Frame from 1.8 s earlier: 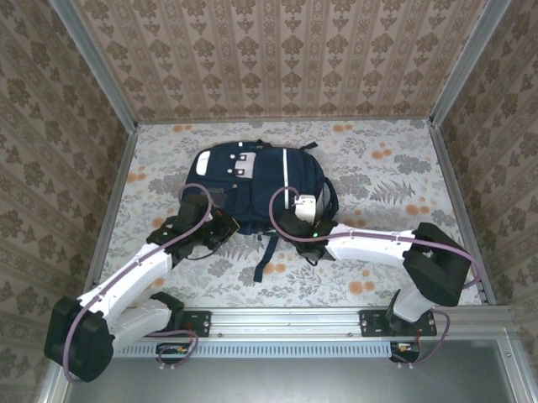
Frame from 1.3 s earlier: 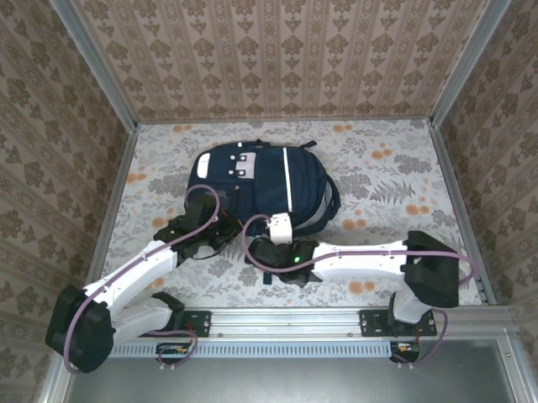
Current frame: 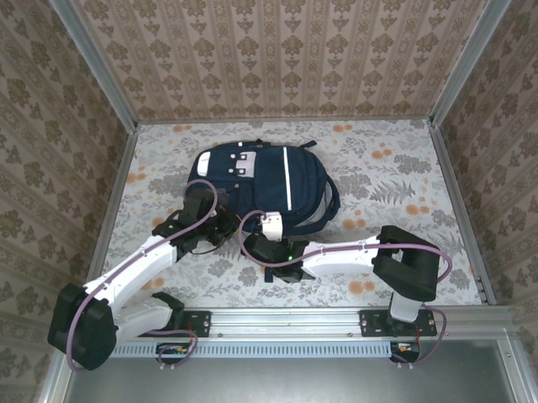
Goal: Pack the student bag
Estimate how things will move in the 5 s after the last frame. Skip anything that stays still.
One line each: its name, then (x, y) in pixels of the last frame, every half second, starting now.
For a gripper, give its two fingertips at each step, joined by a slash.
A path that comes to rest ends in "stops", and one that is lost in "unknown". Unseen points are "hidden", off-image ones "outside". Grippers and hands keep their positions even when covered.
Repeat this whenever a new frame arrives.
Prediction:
navy blue backpack: (259, 189) (259, 189) (259, 188) (258, 186) (255, 186) (249, 187) (243, 189) (240, 190) (240, 190) (242, 186) (244, 181)
robot's left gripper: (240, 223)/(240, 223) (240, 223)/(240, 223) (239, 221)/(239, 221) (235, 220)/(235, 220) (226, 219)/(226, 219) (211, 221)/(211, 221) (197, 219)/(204, 209) (230, 247)/(237, 238) (235, 241)/(241, 233) (247, 222)/(247, 222) (248, 221)/(248, 221)
robot's right gripper: (257, 237)/(269, 236) (253, 234)/(265, 233) (262, 232)/(264, 232) (278, 233)/(279, 233) (299, 232)/(301, 232) (326, 233)/(326, 233) (308, 225)/(312, 225) (303, 225)/(312, 223) (296, 234)/(306, 231) (291, 239)/(298, 237) (282, 236)/(289, 235)

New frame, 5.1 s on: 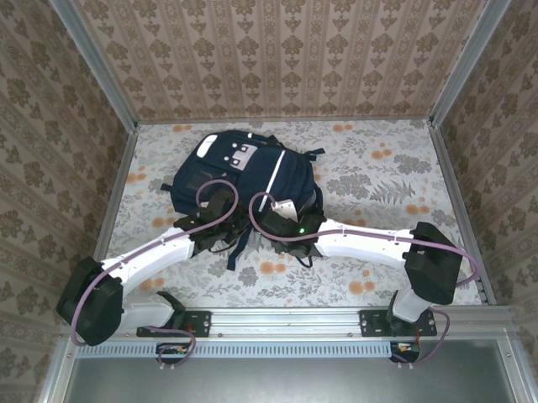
navy blue backpack: (245, 181) (245, 180) (245, 180) (245, 180) (245, 180) (245, 180) (245, 180) (245, 180) (241, 182) (236, 185) (233, 187)
robot's left gripper: (247, 221)/(248, 221) (247, 220)/(247, 220) (250, 217)/(250, 217) (251, 217)/(251, 217) (251, 217)/(251, 217) (251, 217)/(251, 217) (250, 217)/(250, 217) (250, 216)/(250, 216) (238, 218)/(238, 218) (217, 223)/(217, 223) (208, 226)/(208, 226)
robot's right gripper: (283, 236)/(289, 234) (281, 231)/(290, 229) (282, 231)/(292, 229) (287, 224)/(295, 223) (290, 224)/(295, 223) (292, 224)/(299, 224) (294, 224)/(304, 223) (295, 223)/(295, 223) (294, 223)/(294, 223) (295, 224)/(295, 224) (304, 218)/(304, 218)

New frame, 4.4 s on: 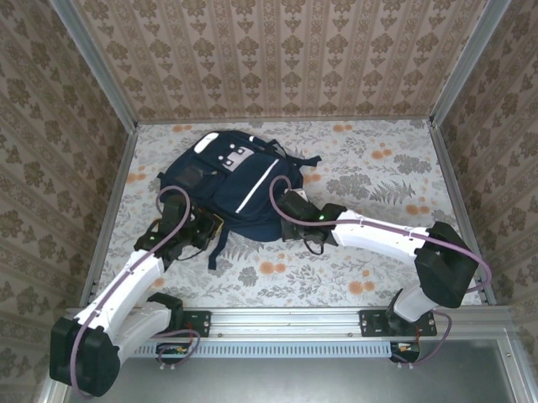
navy blue backpack: (236, 185) (234, 187) (229, 188) (224, 188) (223, 188) (223, 189) (222, 191) (220, 194) (217, 196) stops
robot's left gripper: (219, 222)/(219, 222) (211, 225)/(211, 225) (199, 225)/(199, 225) (163, 210)/(171, 198) (203, 240)/(211, 228) (225, 246)/(231, 233) (219, 237)/(219, 237) (208, 242)/(208, 242) (203, 243)/(203, 243) (204, 243)/(204, 243) (185, 227)/(208, 206)
robot's right gripper: (292, 225)/(292, 225) (302, 220)/(302, 220) (299, 217)/(299, 217) (257, 240)/(257, 240) (252, 242)/(252, 242) (252, 244)/(252, 244) (259, 237)/(259, 237) (280, 216)/(280, 216) (278, 195)/(278, 195) (280, 189)/(291, 186) (303, 179)/(325, 177)

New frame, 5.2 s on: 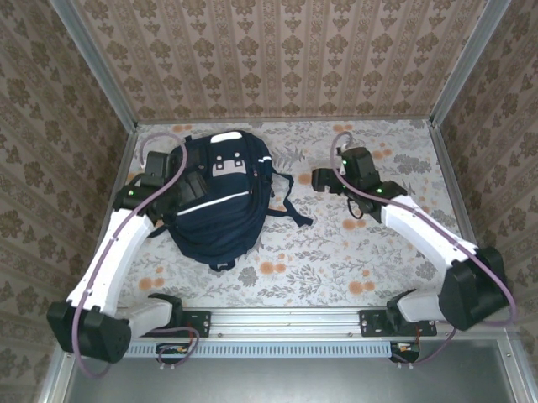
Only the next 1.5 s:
robot's left gripper: (166, 200)/(196, 186) (140, 205)/(169, 196) (153, 192)/(182, 188) (158, 186)/(187, 184)
robot's right gripper: (318, 175)/(348, 175) (363, 185)/(394, 187) (366, 187)/(395, 189) (361, 185)/(390, 186)

